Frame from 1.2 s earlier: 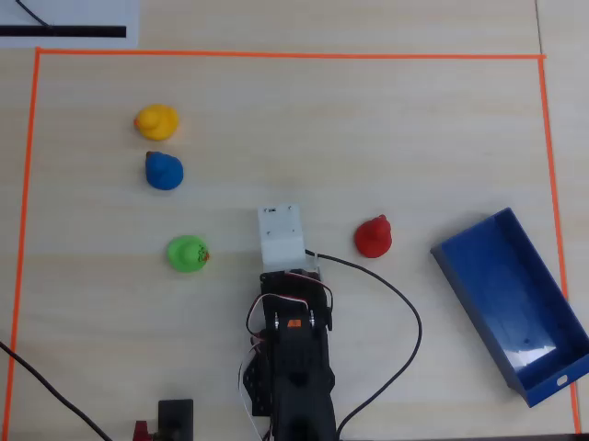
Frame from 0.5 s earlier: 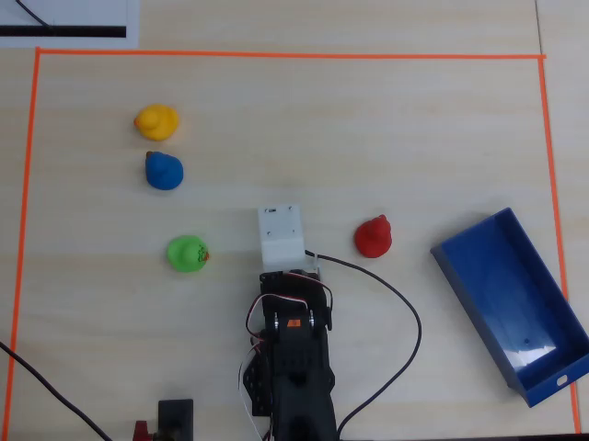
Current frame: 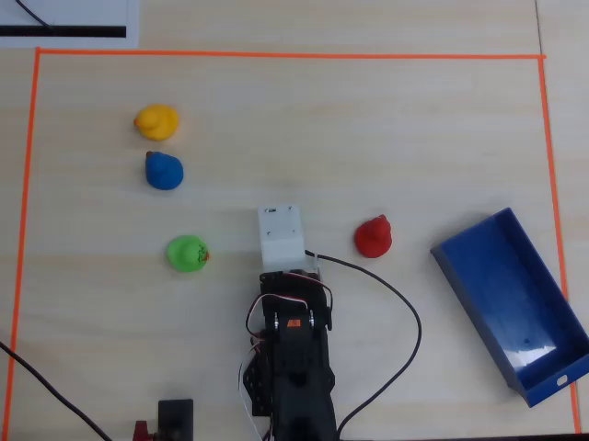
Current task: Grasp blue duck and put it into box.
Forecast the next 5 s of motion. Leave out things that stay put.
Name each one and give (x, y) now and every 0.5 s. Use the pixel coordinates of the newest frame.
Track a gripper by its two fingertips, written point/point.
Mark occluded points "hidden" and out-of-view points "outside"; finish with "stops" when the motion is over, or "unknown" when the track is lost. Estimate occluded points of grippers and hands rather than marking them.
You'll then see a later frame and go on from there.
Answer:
gripper: (289, 276)/(287, 276) (289, 276)/(287, 276) (289, 276)/(289, 276) (269, 250)/(267, 251) (188, 176)/(153, 191) (191, 157)/(153, 172) (184, 159)/(157, 170) (190, 150)/(184, 152) (367, 118)/(359, 116) (543, 281)/(539, 275) (533, 292)/(527, 283)

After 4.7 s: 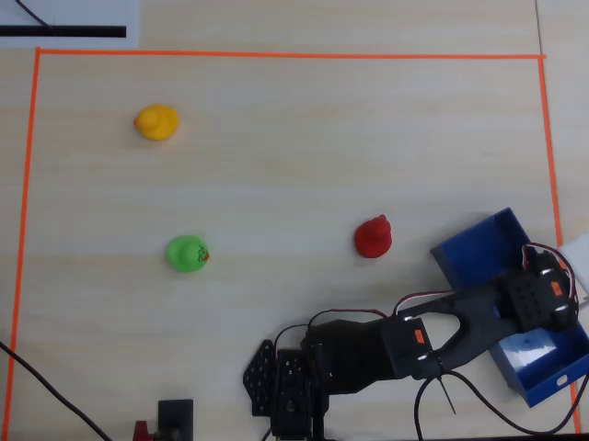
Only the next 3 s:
gripper: (543, 288)/(539, 282) (530, 294)/(521, 283) (532, 277)/(507, 245) (298, 189)/(298, 189) (286, 274)/(286, 274) (286, 276)/(285, 276) (286, 276)/(280, 276)

